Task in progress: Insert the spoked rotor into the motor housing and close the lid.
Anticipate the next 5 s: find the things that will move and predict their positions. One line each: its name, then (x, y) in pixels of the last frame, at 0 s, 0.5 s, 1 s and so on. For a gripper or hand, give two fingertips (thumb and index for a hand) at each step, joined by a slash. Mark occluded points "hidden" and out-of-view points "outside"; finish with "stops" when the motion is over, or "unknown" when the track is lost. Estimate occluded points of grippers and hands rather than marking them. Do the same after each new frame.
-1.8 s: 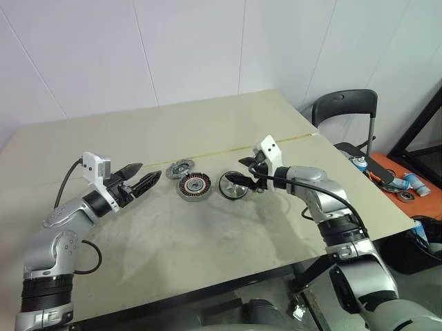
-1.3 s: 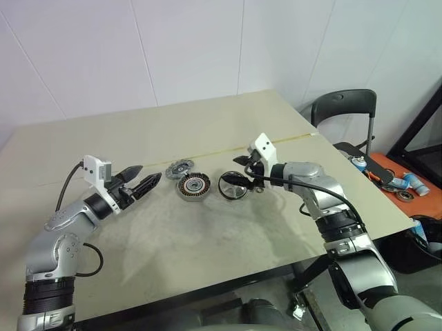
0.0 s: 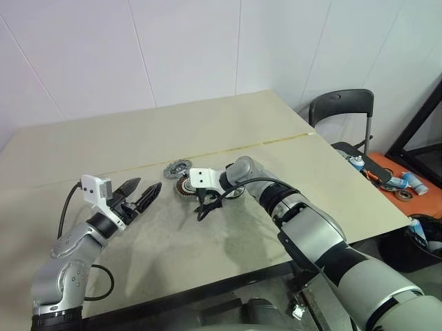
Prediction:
motor housing with copper coils: (191, 187) (190, 188) (188, 188) (187, 189) (188, 189) (189, 189) (187, 189) (189, 187) (191, 185) (194, 188) (200, 199)
grey round motor lid: (178, 169) (175, 169) (173, 168) (171, 172) (172, 172) (174, 172) (172, 172) (181, 168) (190, 165) (193, 168) (195, 176)
right gripper: (194, 211)/(200, 191) (194, 206)/(201, 190) (193, 202)/(201, 188) (193, 197)/(201, 186) (194, 195)/(201, 185) (195, 193)/(202, 185) (197, 206)/(202, 190) (197, 204)/(202, 189) (198, 202)/(203, 188) (201, 202)/(206, 190) (210, 210)/(213, 200)

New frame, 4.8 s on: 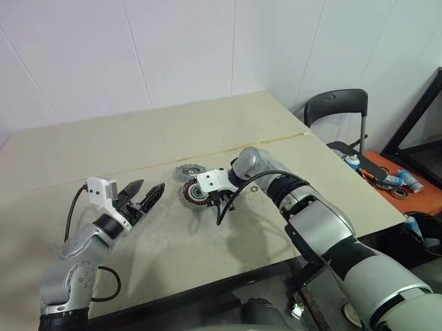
motor housing with copper coils: (197, 194) (206, 208) (207, 210) (210, 209) (212, 210) (210, 210) (209, 210) (209, 210) (211, 210) stops
grey round motor lid: (191, 172) (202, 183) (204, 185) (208, 183) (210, 184) (207, 184) (206, 184) (206, 185) (209, 185) stops
small metal ring: (254, 189) hidden hidden hidden (261, 190) (259, 190) (258, 190) hidden hidden hidden (242, 181)
left gripper: (144, 179)/(164, 183) (148, 181)/(168, 184) (151, 177)/(171, 180) (149, 174)/(169, 179) (153, 165)/(172, 171) (156, 166)/(175, 173) stops
right gripper: (207, 205)/(210, 194) (214, 219)/(218, 208) (209, 230)/(213, 223) (218, 194)/(217, 188) (268, 180)/(275, 174) (258, 188)/(264, 183) (250, 193)/(256, 187) (248, 193)/(253, 187) (251, 192)/(255, 187) (251, 189)/(252, 187) (244, 184)/(245, 181)

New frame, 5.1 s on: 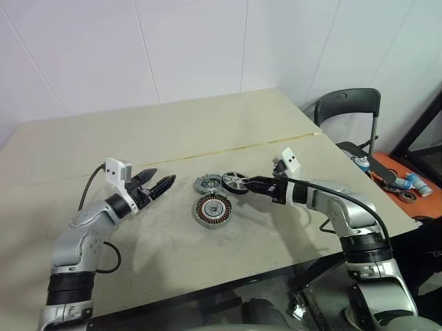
small metal ring: (242, 181) (227, 191) (214, 205) (211, 209) stops
right gripper: (242, 183)/(243, 180) (226, 191)/(228, 189) (213, 206)/(214, 204) (210, 209)/(211, 207) (208, 210)/(210, 208) (207, 210)/(208, 208) (205, 212)/(206, 210) (204, 213)/(206, 210) (204, 213)/(205, 210) (205, 204)/(206, 201) (207, 192)/(208, 190)

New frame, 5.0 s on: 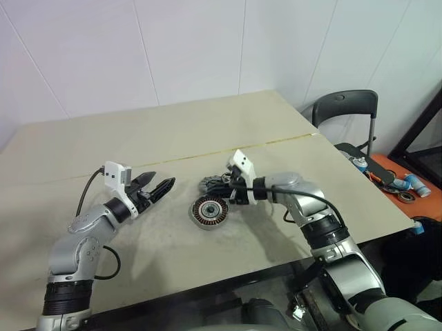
spoked rotor: (235, 183) hidden (233, 183) hidden (235, 183) (235, 183) (235, 183) (235, 183) (234, 182) (229, 171) (188, 196)
right gripper: (207, 192)/(208, 190) (202, 202)/(204, 200) (202, 202)/(203, 200) (200, 188)/(201, 186) (206, 203)/(207, 201) (222, 185)/(224, 183) (238, 168)/(240, 166) (245, 180)/(246, 178) (240, 187)/(241, 185) stops
human hand: outside outside outside outside outside outside outside outside (271, 157)/(258, 156) (249, 158)/(232, 155) (197, 192)/(177, 181)

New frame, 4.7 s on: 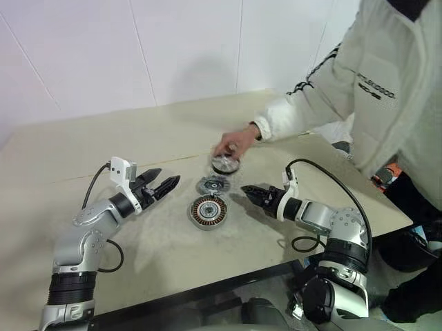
spoked rotor: (225, 163) (163, 217) (160, 222) (161, 222) (167, 220) (172, 218) (173, 218) (173, 219) (171, 218) (172, 216) (182, 202)
left gripper: (162, 169)/(180, 176) (162, 169)/(180, 176) (128, 205)/(144, 211) (135, 233)/(138, 225) (148, 222)/(151, 214) (159, 213)/(162, 205) (164, 213)/(169, 205) (168, 215)/(171, 210) (169, 220)/(171, 217) (170, 219)/(172, 216) (179, 205)/(181, 202)
right gripper: (241, 188)/(242, 187) (237, 189)/(238, 187) (235, 194)/(236, 193) (233, 197)/(234, 194) (235, 200)/(236, 198) (237, 202)/(238, 201) (236, 202)/(237, 201) (235, 203)/(236, 201) (233, 203)/(234, 201) (233, 203)/(234, 201) (239, 199)/(240, 197)
human hand: (234, 159)/(215, 154) (172, 214)/(152, 199) (278, 123)/(263, 124) outside outside outside outside outside outside outside outside

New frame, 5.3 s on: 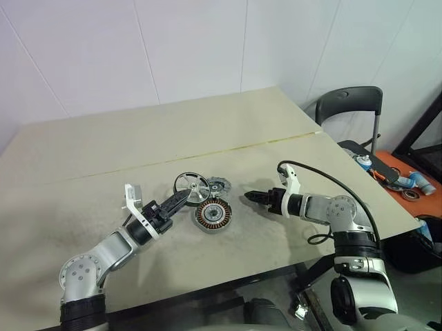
motor housing with copper coils: (213, 215) (213, 215) (213, 215) (213, 215) (212, 215) (211, 215) (212, 215) (212, 215) (177, 223) (163, 225) (157, 226)
grey round motor lid: (214, 187) (214, 187) (215, 187) (215, 187) (214, 187) (213, 188) (214, 188) hidden hidden hidden (169, 196)
spoked rotor: (192, 189) (207, 206) (214, 211) (215, 210) (213, 212) (211, 213) (213, 214) (213, 214) (177, 221) (162, 224) (156, 225)
left gripper: (189, 192)/(191, 190) (203, 208)/(205, 205) (211, 213)/(213, 210) (212, 212)/(214, 208) (195, 215)/(198, 210) (178, 219)/(182, 211) (164, 197)/(167, 190) (151, 193)/(153, 187) (152, 195)/(155, 190) (150, 195)/(153, 189) (147, 195)/(151, 189)
right gripper: (244, 195)/(245, 193) (249, 195)/(250, 193) (249, 197)/(250, 195) (249, 197)/(250, 196) (247, 197)/(249, 195) (246, 197)/(247, 194) (222, 197)/(234, 187) (227, 200)/(240, 190) (231, 203)/(244, 192) (212, 205)/(220, 186) (189, 207)/(191, 178)
human hand: outside outside outside outside outside outside (347, 131)/(338, 128) (231, 201)/(189, 215) (198, 219)/(155, 223) outside outside

